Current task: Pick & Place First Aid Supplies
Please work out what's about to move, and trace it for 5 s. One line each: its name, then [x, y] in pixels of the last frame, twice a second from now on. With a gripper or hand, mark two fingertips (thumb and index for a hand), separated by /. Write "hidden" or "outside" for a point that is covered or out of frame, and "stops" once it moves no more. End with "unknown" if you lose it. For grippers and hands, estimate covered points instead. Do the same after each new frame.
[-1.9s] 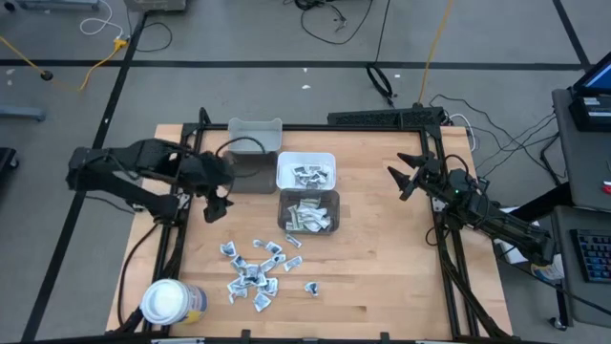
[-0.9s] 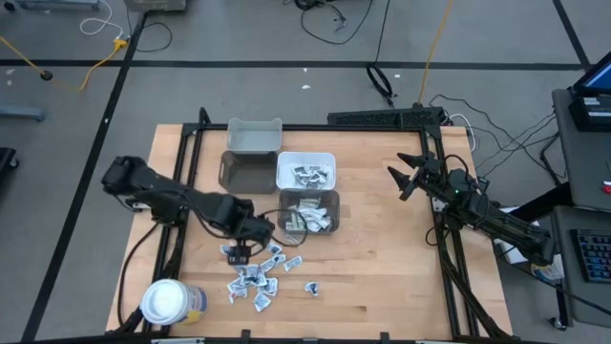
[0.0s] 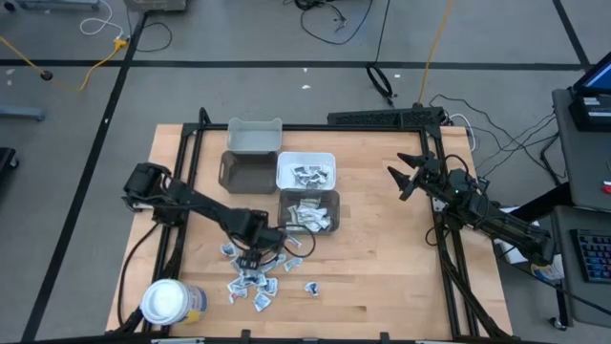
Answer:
small white first aid packet: hidden hidden hidden [235, 249] [236, 216] [252, 181] [240, 188] hidden hidden hidden hidden
human hand: outside outside outside outside outside outside outside [196, 342]/[178, 335] [199, 342]/[182, 336] [204, 342]/[188, 337] [209, 342]/[194, 338]
robot's left gripper: [264, 237]/[260, 255] [261, 246]/[261, 247] [251, 262]/[251, 262] [227, 253]/[227, 253] [253, 219]/[253, 219] [256, 184]/[256, 184] [234, 189]/[234, 189] [240, 141]/[240, 141] [253, 134]/[253, 134] [256, 138]/[260, 141] [246, 129]/[258, 140]

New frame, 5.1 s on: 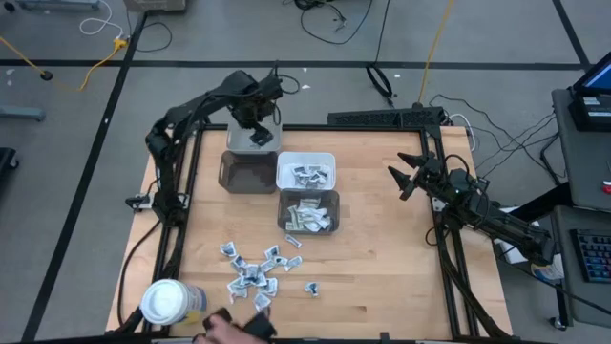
robot's left gripper: [246, 129]/[256, 142] [261, 161]/[261, 181] [260, 223]/[253, 245] [224, 272]/[224, 296] [229, 287]/[233, 308] [234, 293]/[240, 310] [237, 290]/[246, 301] [240, 292]/[245, 298] [240, 298]/[241, 299] [244, 291]/[244, 291] [236, 296]/[236, 297]

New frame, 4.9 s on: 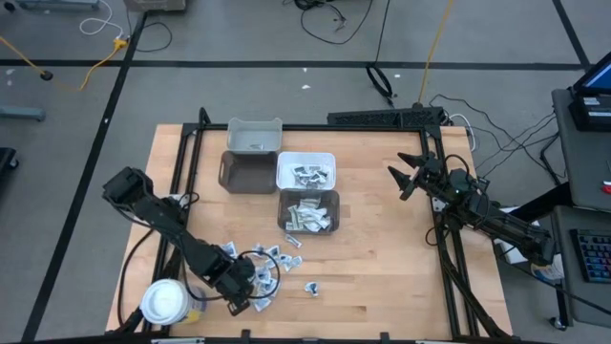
robot's left gripper: [237, 295]/[237, 296] [239, 298]/[240, 298] [236, 293]/[239, 298] [243, 298]/[246, 303] [245, 307]/[247, 312] [247, 303]/[250, 308] [244, 305]/[247, 309] [246, 305]/[249, 309] [246, 301]/[249, 305] [245, 309]/[245, 309] [219, 289]/[219, 289]

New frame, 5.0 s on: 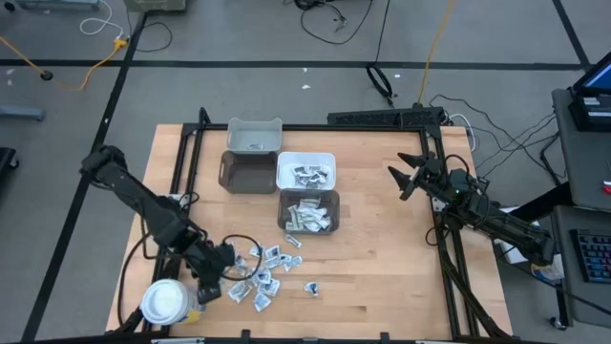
small white first aid packet: hidden hidden hidden hidden hidden [256, 136] [259, 139] [263, 143] stops
human hand: outside outside [181, 342]/[167, 329] [206, 342]/[184, 331] [221, 342]/[198, 330] [210, 342]/[189, 334] outside outside outside outside outside
robot's left gripper: [219, 289]/[219, 289] [237, 224]/[237, 224] [253, 153]/[253, 153] [257, 131]/[257, 131] [260, 136]/[263, 138] [251, 130]/[262, 139] [247, 176]/[257, 186] [228, 232]/[237, 243] [226, 278]/[235, 289] [240, 294]/[249, 305] [244, 290]/[252, 301]

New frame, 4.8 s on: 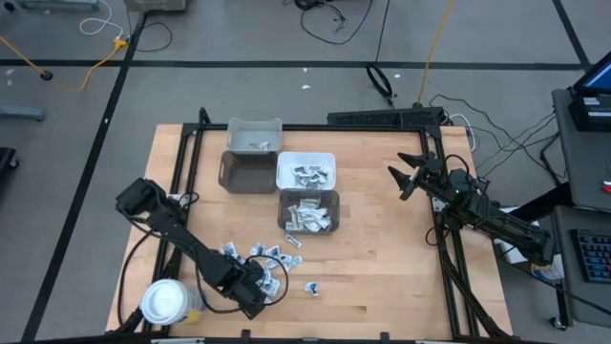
small white first aid packet: hidden hidden hidden hidden hidden [237, 287] [249, 219] [254, 158] [257, 139] [256, 135] [254, 134]
human hand: outside outside outside outside outside outside outside [204, 342]/[185, 339] [221, 341]/[201, 317] [220, 341]/[199, 322] [213, 342]/[193, 336]
robot's left gripper: [242, 292]/[250, 304] [243, 290]/[251, 301] [246, 295]/[254, 306] [248, 298]/[250, 300] [244, 293]/[244, 294] [243, 282]/[243, 282] [254, 215]/[254, 215] [258, 154]/[258, 154] [260, 133]/[260, 133] [264, 136]/[266, 137] [254, 132]/[267, 139]

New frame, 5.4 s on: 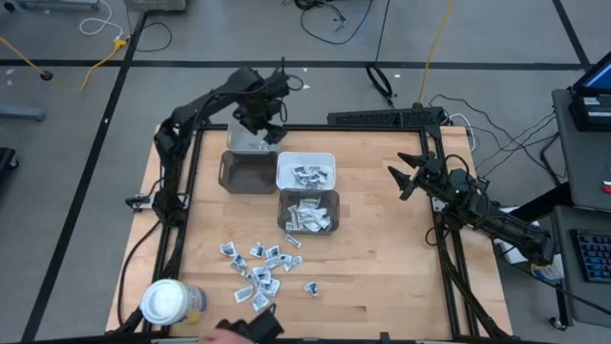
small white first aid packet: [239, 265] [239, 265] [239, 265] hidden hidden hidden hidden hidden hidden hidden [234, 201]
robot's left gripper: [256, 136]/[270, 145] [249, 183]/[262, 193] [232, 246]/[244, 258] [229, 272]/[245, 278] [232, 272]/[249, 270] [229, 269]/[244, 267] [230, 270]/[242, 269] [239, 271]/[239, 271] [231, 269]/[231, 269] [219, 256]/[219, 256] [235, 197]/[235, 197]

